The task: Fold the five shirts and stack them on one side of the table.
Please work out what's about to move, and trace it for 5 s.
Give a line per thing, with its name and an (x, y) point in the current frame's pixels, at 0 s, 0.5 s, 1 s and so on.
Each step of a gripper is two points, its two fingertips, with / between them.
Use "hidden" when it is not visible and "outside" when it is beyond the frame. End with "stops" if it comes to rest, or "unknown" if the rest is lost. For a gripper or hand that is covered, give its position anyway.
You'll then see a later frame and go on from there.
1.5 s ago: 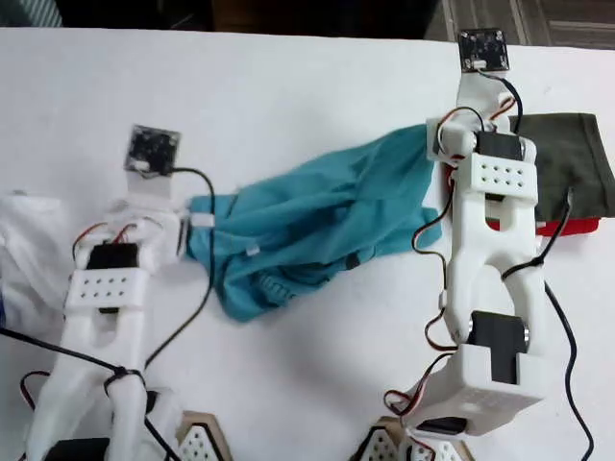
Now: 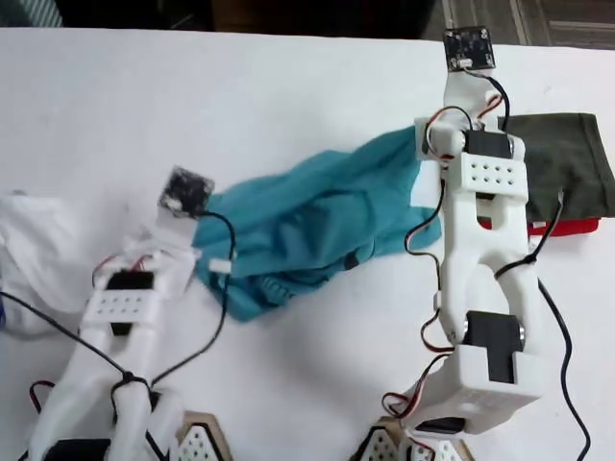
teal printed T-shirt: (321, 223) (302, 230) (273, 242) (281, 239) (290, 236) (285, 237) (276, 239) stops
left gripper: (203, 257)/(196, 254) (182, 245)/(161, 236) (146, 266)/(130, 259) (169, 288)/(150, 273) (187, 289)/(168, 272) (171, 260)/(161, 256) (135, 252)/(120, 247) (166, 260)/(134, 255) (179, 278)/(146, 264) (181, 296)/(152, 273) (167, 283)/(157, 274)
right gripper: (440, 137)/(449, 137) (423, 140)/(432, 140) (374, 155)/(382, 153) (382, 154)/(391, 153) (397, 151)/(406, 150) stops

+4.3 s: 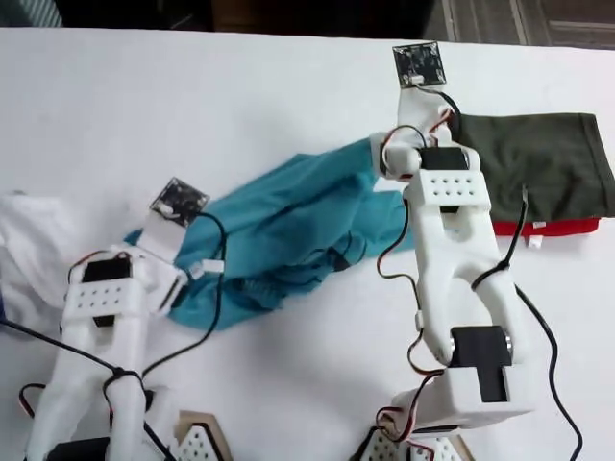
teal printed T-shirt: (275, 239) (275, 238) (277, 234) (284, 218) (293, 175) (309, 171) (320, 213) (313, 242) (298, 255) (287, 264) (288, 256)
left gripper: (183, 290)/(151, 269) (174, 291)/(155, 275) (155, 259)/(149, 253) (137, 214)/(130, 207) (64, 153)/(55, 147) (32, 125)/(22, 121) (30, 149)/(19, 146) (54, 172)/(43, 168) (106, 185)/(98, 180) (148, 193)/(143, 187) (150, 184)/(144, 179)
right gripper: (397, 151)/(406, 150) (397, 151)/(406, 150) (398, 145)/(407, 144) (424, 119)/(434, 118) (480, 41)/(494, 42) (541, 20)/(557, 22) (560, 57)/(581, 55) (511, 92)/(531, 89) (438, 124)/(452, 121) (380, 145)/(388, 143) (380, 127)/(388, 126)

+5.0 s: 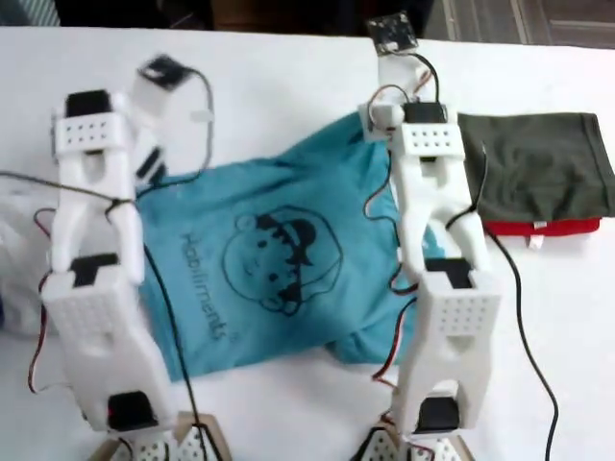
teal printed T-shirt: (288, 256) (286, 253) (284, 251) (283, 250) (283, 248) (282, 234) (296, 213) (255, 303) (258, 307) stops
left gripper: (150, 184)/(144, 179) (157, 180)/(151, 174) (147, 175)/(141, 169) (144, 173)/(137, 167) (147, 170)/(141, 165) (143, 131)/(136, 125) (127, 161)/(119, 155) (62, 232)/(55, 226) (83, 266)/(75, 260) (107, 295)/(100, 291) (107, 294)/(99, 289)
right gripper: (380, 127)/(388, 126) (381, 127)/(389, 126) (376, 126)/(384, 125) (376, 126)/(384, 125) (376, 126)/(384, 125) (380, 121)/(388, 120) (449, 35)/(459, 35) (483, 71)/(495, 72) (376, 204)/(394, 192) (296, 297)/(320, 266) (301, 313)/(327, 279)

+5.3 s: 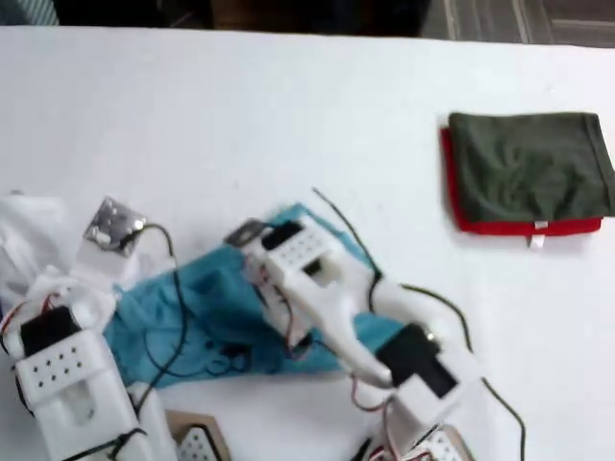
teal printed T-shirt: (258, 309) (258, 309) (258, 309) (258, 309) (258, 309) (258, 309) (258, 309) (251, 300) (258, 287) (271, 237) (268, 225)
left gripper: (107, 294)/(99, 289) (107, 294)/(99, 289) (107, 294)/(99, 289) (107, 294)/(99, 289) (107, 294)/(99, 289) (107, 294)/(99, 289) (110, 295)/(102, 290) (96, 273)/(87, 269) (99, 248)/(90, 244) (64, 210)/(55, 206) (8, 201)/(0, 197)
right gripper: (306, 345)/(332, 313) (298, 272)/(327, 244) (307, 290)/(333, 262) (301, 269)/(327, 244) (296, 259)/(320, 238) (298, 271)/(309, 262) (298, 271)/(306, 265) (327, 205)/(336, 200) (345, 167)/(354, 162) (423, 77)/(437, 74) (532, 91)/(552, 89)

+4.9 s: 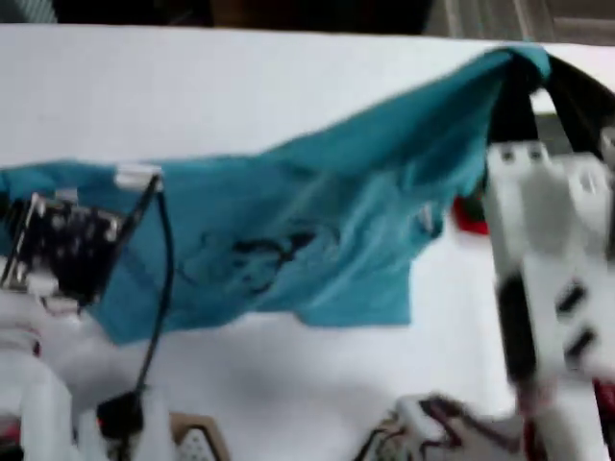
teal printed T-shirt: (269, 215) (263, 267) (267, 286) (286, 257) (305, 228) (310, 213) (305, 207) (301, 201) (304, 226) (309, 247) (314, 264)
left gripper: (8, 196)/(0, 191) (8, 221)/(0, 218) (19, 225)/(11, 223) (48, 197)/(38, 195) (76, 170)/(66, 167) (105, 144)/(95, 140) (134, 119)/(126, 114) (163, 94)/(157, 88) (165, 147)/(158, 141) (159, 211)/(152, 206) (158, 272)/(151, 267)
right gripper: (521, 60)/(543, 58) (575, 217)/(587, 213) (588, 270)/(595, 265) (539, 166)/(549, 161) (490, 62)/(503, 58) (460, 25)/(473, 22) (443, 34)/(454, 32) (426, 43)/(435, 42) (425, 90)/(435, 90) (424, 149)/(433, 148) (423, 234)/(431, 231)

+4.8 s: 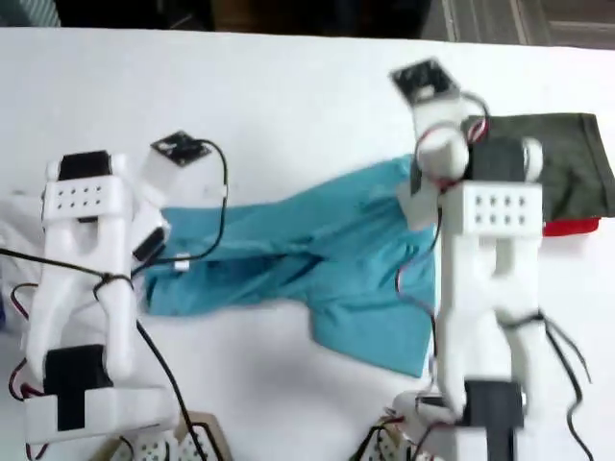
teal printed T-shirt: (312, 261) (317, 267) (317, 268) (316, 268) (305, 269) (297, 269) (287, 259) (287, 256) (288, 256) (287, 254) (285, 252)
left gripper: (156, 257)/(149, 252) (160, 295)/(154, 289) (164, 300)/(157, 294) (170, 309)/(143, 288) (156, 237)/(123, 212) (186, 234)/(171, 217) (160, 208)/(155, 203) (143, 192)/(135, 184) (156, 206)/(141, 192) (157, 201)/(146, 191) (147, 185)/(140, 180)
right gripper: (419, 207)/(428, 205) (429, 274)/(437, 271) (428, 295)/(436, 291) (425, 306)/(442, 296) (433, 262)/(464, 248) (395, 227)/(422, 216) (403, 246)/(412, 242) (412, 238)/(429, 232) (384, 299)/(409, 282) (367, 342)/(386, 328) (368, 351)/(379, 343)

